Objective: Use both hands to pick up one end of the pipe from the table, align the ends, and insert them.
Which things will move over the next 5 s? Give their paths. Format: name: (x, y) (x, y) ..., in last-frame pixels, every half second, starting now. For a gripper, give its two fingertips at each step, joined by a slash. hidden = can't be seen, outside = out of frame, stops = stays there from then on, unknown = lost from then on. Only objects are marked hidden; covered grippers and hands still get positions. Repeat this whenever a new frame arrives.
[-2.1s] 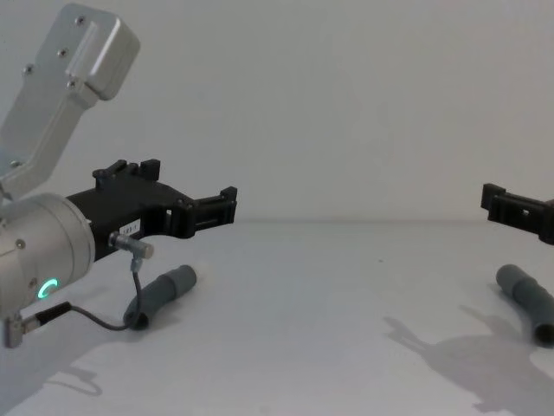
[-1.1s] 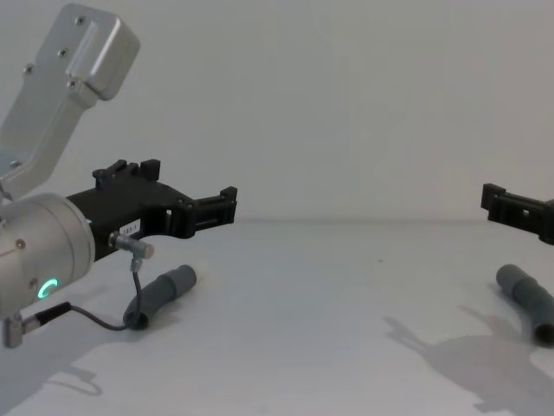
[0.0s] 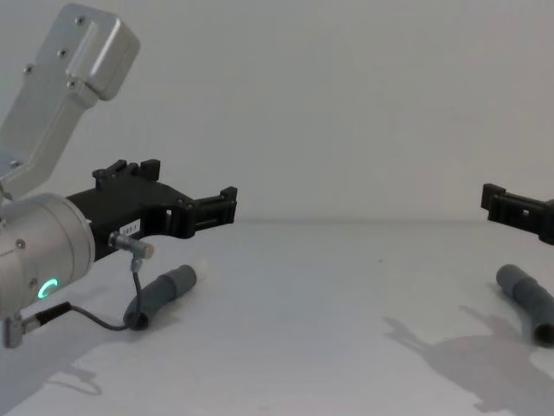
robot's left gripper: (161, 164)/(234, 193) (161, 164)/(234, 193) (161, 164)/(234, 193) (161, 164)/(234, 193) (150, 173)/(224, 198) (104, 191)/(181, 211) (85, 202)/(161, 222) (88, 229)/(160, 247) (99, 243)/(167, 262) (112, 248)/(175, 268) (126, 255)/(185, 276)

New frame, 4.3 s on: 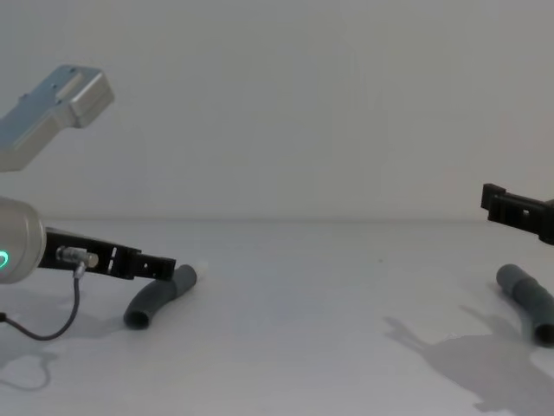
robot's left gripper: (106, 246)/(171, 266) (122, 253)/(182, 273) (134, 258)/(191, 278) (143, 263)/(199, 282) (148, 267)/(203, 285) (156, 271)/(205, 287) (169, 276)/(194, 283) stops
robot's right gripper: (482, 190)/outside (482, 190)/outside (482, 190)/outside (482, 190)/outside (482, 191)/outside (482, 191)/outside (482, 191)/outside (482, 190)/outside (480, 194)/outside (482, 220)/outside (490, 244)/outside

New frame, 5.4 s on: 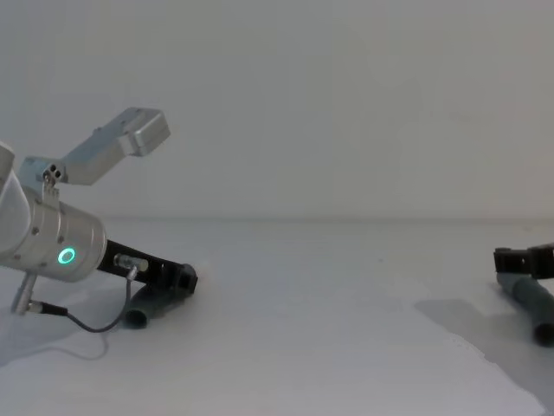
gray hose with white connector: (164, 290) (164, 290) (164, 290) (164, 290) (164, 290) (164, 290) (164, 290) (164, 290) (164, 290) (168, 285) (179, 268)
gray hose with socket end: (532, 301) (532, 301) (532, 301) (532, 301) (532, 301) (532, 300) (534, 300) (539, 300) (540, 300) (535, 288) (523, 257)
robot's left gripper: (173, 277)/(191, 282) (173, 277)/(191, 283) (173, 277)/(191, 282) (173, 277)/(191, 282) (173, 277)/(191, 283) (173, 277)/(191, 282) (173, 277)/(191, 283) (173, 277)/(191, 283) (173, 277)/(191, 283) (174, 277)/(192, 283) (192, 252)/(209, 260)
robot's right gripper: (496, 252)/outside (501, 278)/outside (502, 289)/outside (499, 289)/outside (499, 292)/outside (501, 295)/outside (519, 295)/outside (532, 294)/(550, 293) (532, 294)/(550, 293) (529, 290)/(547, 289) (514, 251)/(531, 250)

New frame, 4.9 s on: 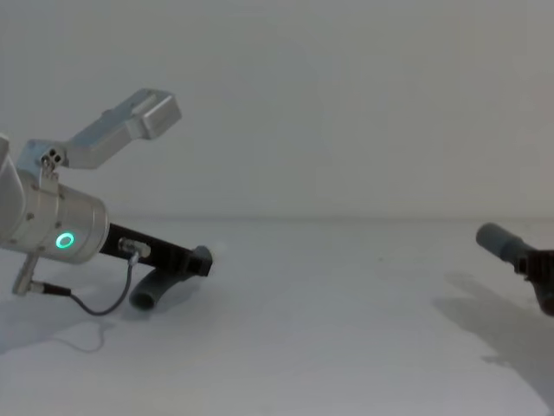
gray hose with white connector: (177, 272) (193, 238) (206, 221) (212, 211) (219, 206) (229, 203) (245, 204) (260, 206) (270, 205) stops
gray hose with socket end: (525, 262) (510, 227) (495, 223) (485, 238) (484, 254) (486, 260) (485, 249) (485, 237) (482, 229) (476, 226) (476, 224)
robot's left gripper: (190, 257)/(207, 264) (211, 221)/(226, 231) (233, 203)/(244, 215) (244, 196)/(251, 209) (254, 191)/(257, 205) (269, 192)/(269, 205) (287, 198)/(284, 211) (303, 198)/(299, 210) (311, 196)/(307, 208) (314, 199)/(308, 211) (310, 204)/(305, 216)
robot's right gripper: (515, 255)/(532, 254) (501, 222)/(516, 220) (484, 217)/(497, 212) (473, 238)/(482, 229) (478, 264)/(485, 251) (484, 271)/(489, 256) (490, 249)/(494, 234) (495, 240)/(499, 224) (489, 244)/(493, 228) (481, 238)/(486, 223) (481, 236)/(486, 220)

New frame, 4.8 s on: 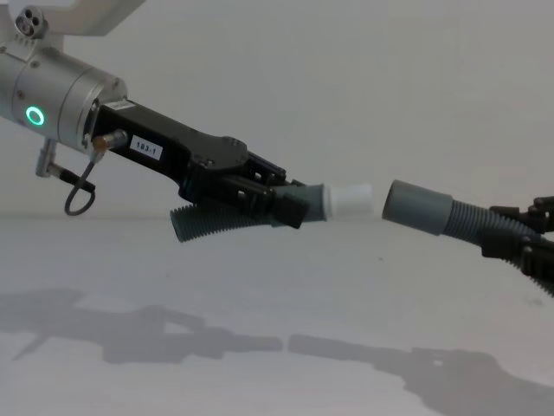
gray hose with socket end: (474, 224) (477, 223) (474, 221) (471, 224) (469, 228) (466, 227) (462, 225) (459, 225) stops
robot's right gripper: (480, 236)/(485, 221) (483, 236)/(488, 220) (481, 235)/(486, 219) (476, 235)/(481, 219) (473, 241)/(478, 225) (469, 238)/(474, 222) (462, 235)/(467, 218) (458, 234)/(463, 218) (453, 235)/(459, 219) (453, 233)/(458, 216) (456, 231)/(460, 213)

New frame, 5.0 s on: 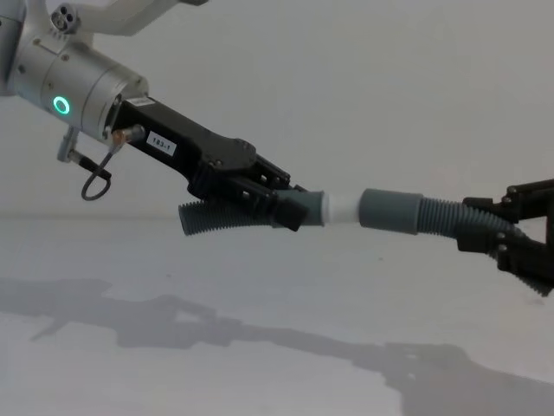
gray hose with white connector: (274, 210) (275, 211) (276, 211) (276, 211) (274, 211) (264, 216) (258, 220) (261, 219) (266, 216) stops
gray hose with socket end: (455, 223) (456, 223) (457, 223) (458, 226) (461, 237) (461, 242) (461, 244) (459, 243) (457, 243) (455, 241) (452, 237)
robot's left gripper: (313, 207)/(306, 218) (313, 209)/(307, 220) (313, 209)/(307, 220) (314, 209)/(307, 220) (312, 209)/(305, 219) (304, 215)/(297, 226) (294, 221)/(287, 232) (299, 218)/(293, 229) (305, 215)/(298, 226) stops
robot's right gripper: (456, 231)/(460, 213) (457, 232)/(461, 213) (458, 232)/(462, 213) (458, 236)/(462, 216) (458, 247)/(462, 227) (461, 253)/(464, 234) (463, 255)/(465, 236) (458, 253)/(462, 234) (456, 253)/(460, 235) (454, 254)/(458, 236) (451, 246)/(455, 229)

